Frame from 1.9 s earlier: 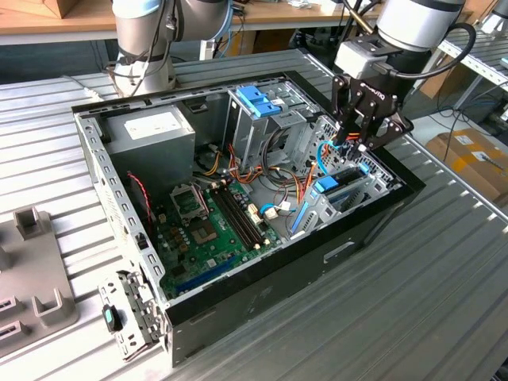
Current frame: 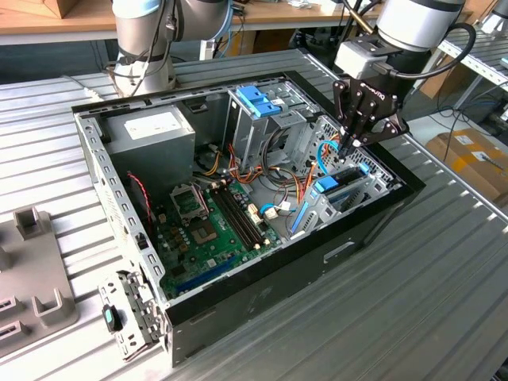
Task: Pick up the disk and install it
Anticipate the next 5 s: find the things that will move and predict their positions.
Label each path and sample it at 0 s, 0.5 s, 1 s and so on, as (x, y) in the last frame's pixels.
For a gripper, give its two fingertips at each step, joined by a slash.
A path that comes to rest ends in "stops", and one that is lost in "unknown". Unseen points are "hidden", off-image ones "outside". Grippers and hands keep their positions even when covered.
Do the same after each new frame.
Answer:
black two-finger gripper: (338, 156)/(342, 159) (337, 156)/(341, 159) (336, 156)/(340, 159) (336, 156)/(340, 160) (336, 156)/(340, 160) (336, 157)/(340, 160) (340, 161)/(344, 164) (343, 164)/(347, 167) stops

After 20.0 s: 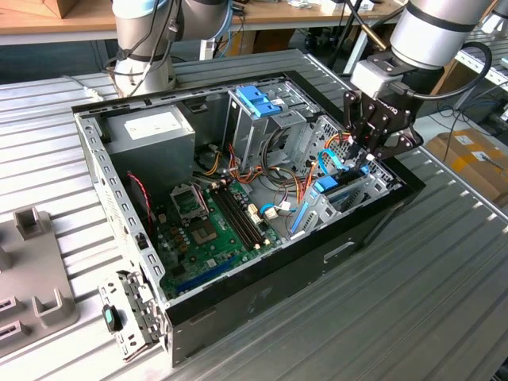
black two-finger gripper: (346, 159)/(356, 168) (347, 157)/(358, 167) (348, 156)/(359, 165) (349, 155)/(360, 164) (350, 154)/(361, 163) (350, 154)/(362, 162) (349, 155)/(362, 162) (350, 154)/(363, 161) (351, 152)/(363, 160) stops

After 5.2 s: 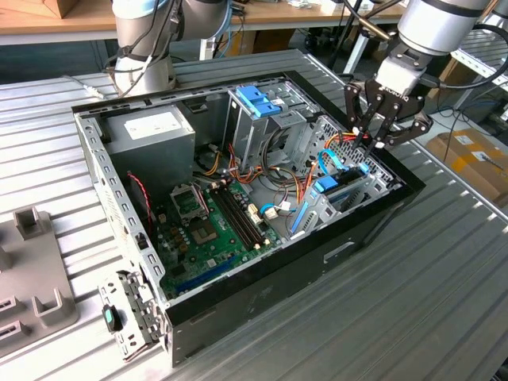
black two-finger gripper: (353, 149)/(365, 156) (354, 148)/(366, 155) (355, 147)/(367, 154) (355, 146)/(368, 153) (355, 146)/(368, 152) (355, 145)/(368, 151) (356, 144)/(370, 150) stops

